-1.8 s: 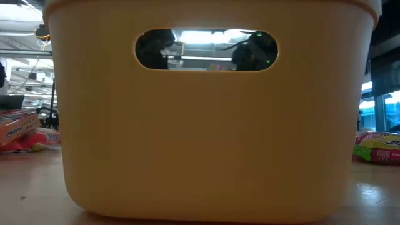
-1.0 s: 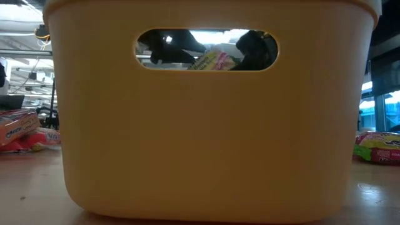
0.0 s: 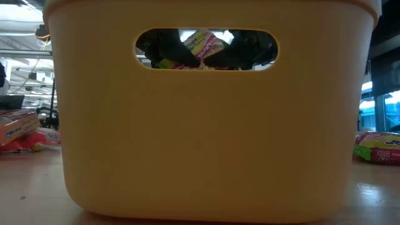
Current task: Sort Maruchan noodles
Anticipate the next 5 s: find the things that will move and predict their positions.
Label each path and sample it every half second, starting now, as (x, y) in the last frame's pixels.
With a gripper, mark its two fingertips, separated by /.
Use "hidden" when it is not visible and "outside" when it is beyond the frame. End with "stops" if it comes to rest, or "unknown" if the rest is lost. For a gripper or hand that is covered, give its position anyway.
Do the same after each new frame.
pink and yellow ramen packet: (195, 58) (171, 54) hidden hidden hidden hidden hidden hidden hidden hidden hidden
left gripper: (200, 65)/(195, 60) (168, 63)/(164, 59) (127, 73)/(124, 69) (108, 85)/(107, 80) (105, 97)/(108, 91) (103, 106)/(111, 100) (103, 97)/(118, 88) (125, 70)/(137, 60) (174, 63)/(178, 50) (186, 50)/(186, 31) (186, 58)/(183, 34)
right gripper: (204, 62)/(212, 53) (218, 67)/(223, 56) (224, 67)/(236, 40) (225, 67)/(241, 32) (225, 67)/(241, 32) (226, 67)/(241, 32) (226, 67)/(241, 32) (226, 68)/(242, 32) (229, 70)/(246, 32) (258, 76)/(276, 47) (314, 98)/(326, 77)

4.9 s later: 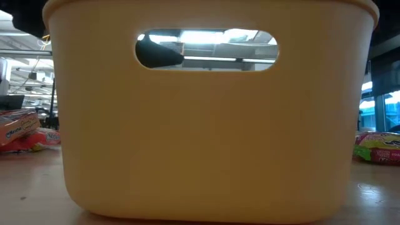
pink and yellow ramen packet: (383, 148) (382, 148) (381, 148) (372, 151) (364, 151) (362, 151) (362, 151) (350, 149) (334, 146) (338, 141) (342, 129)
left gripper: (184, 59)/(181, 32) (195, 54)/(192, 38) (207, 49)/(203, 44) (210, 49)/(206, 46) (224, 40)/(219, 30) (257, 53)/(257, 39) (298, 87)/(306, 72) (308, 110)/(320, 96) (309, 131)/(325, 119) (318, 130)/(328, 120) (325, 122)/(330, 116)
right gripper: (306, 94)/(319, 72) (345, 114)/(355, 99) (383, 135)/(391, 126) (385, 142)/(384, 134) (367, 123)/(367, 114) (357, 109)/(371, 106) (359, 108)/(386, 114) (354, 124)/(373, 125) (347, 145)/(353, 137) (347, 134)/(355, 125) (349, 115)/(356, 101)

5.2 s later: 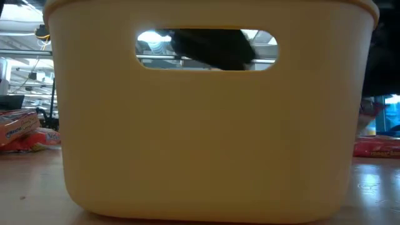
pink and yellow ramen packet: (344, 114) (291, 78) (288, 67) (274, 55) (261, 47) (234, 40) (220, 38) (216, 39) (212, 37) (212, 34) (212, 30)
left gripper: (325, 109)/(330, 104) (269, 84)/(274, 78) (275, 78)/(280, 72) (266, 64)/(266, 56) (262, 63)/(259, 53) (225, 50)/(224, 39) (213, 43)/(211, 34) (212, 47)/(209, 39) (208, 59)/(207, 46) (211, 58)/(208, 45) (214, 55)/(210, 43)
right gripper: (353, 95)/(356, 72) (353, 72)/(356, 47) (344, 56)/(347, 31) (328, 53)/(331, 25) (312, 53)/(316, 25) (289, 53)/(292, 27) (262, 52)/(266, 30) (246, 57)/(253, 24) (232, 60)/(245, 20) (230, 58)/(239, 18) (221, 57)/(230, 18)

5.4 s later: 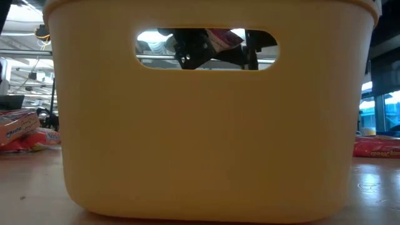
pink and yellow ramen packet: (212, 26) (212, 17) (210, 8) (212, 6) (225, 16) (237, 43) (228, 54) (208, 66) (205, 67) (202, 69) (199, 70)
left gripper: (216, 53)/(211, 41) (212, 36)/(210, 29) (202, 33)/(202, 18) (197, 33)/(195, 11) (178, 45)/(169, 16) (138, 56)/(132, 29) (135, 52)/(131, 32) (172, 46)/(159, 34) (179, 48)/(172, 35) (187, 50)/(184, 36) (194, 52)/(196, 36)
right gripper: (211, 57)/(222, 19) (213, 43)/(219, 16) (225, 27)/(225, 16) (233, 17)/(231, 12) (238, 18)/(237, 14) (239, 31)/(241, 29) (227, 43)/(232, 41) (208, 64)/(214, 59) (207, 66)/(212, 61) (205, 68)/(211, 63) (204, 71)/(209, 65)

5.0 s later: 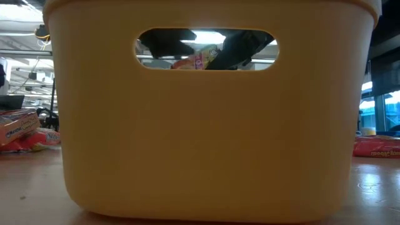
pink and yellow ramen packet: (199, 70) (199, 70) (198, 70) (197, 70) (195, 70) (203, 51) (193, 38) (186, 30) (186, 31) (184, 36) (183, 51)
left gripper: (194, 52)/(196, 36) (198, 66)/(192, 51) (199, 71)/(192, 61) (199, 71)/(193, 64) (195, 72)/(190, 64) (206, 53)/(200, 47) (192, 36)/(188, 31) (184, 25)/(181, 22) (183, 25)/(180, 21) (172, 26)/(168, 41) (172, 23)/(175, 34)
right gripper: (204, 71)/(209, 65) (204, 71)/(210, 65) (203, 70)/(209, 64) (202, 70)/(210, 32) (235, 63)/(249, 39) (240, 70)/(249, 60) (222, 56)/(225, 41) (212, 46)/(209, 28) (204, 41)/(198, 28) (193, 37)/(186, 32) (188, 59)/(191, 54)

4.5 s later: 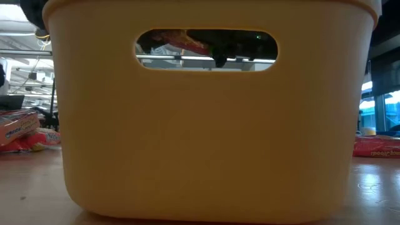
pink and yellow ramen packet: (184, 36) (183, 51) (182, 58) (182, 59) (170, 57) (133, 57) hidden hidden hidden hidden hidden
left gripper: (172, 26)/(168, 41) (172, 23)/(175, 34) (180, 39)/(180, 37) (183, 62)/(180, 53) (169, 63)/(167, 57) (132, 62)/(130, 57) (110, 81)/(111, 77) (101, 98)/(106, 93) (98, 103)/(110, 96) (101, 95)/(117, 86) (108, 81)/(124, 72)
right gripper: (193, 37)/(186, 32) (188, 59)/(191, 54) (186, 68)/(193, 63) (186, 69)/(193, 62) (193, 64)/(201, 57) (230, 70)/(238, 61) (246, 73)/(254, 63) (250, 74)/(258, 64) stops

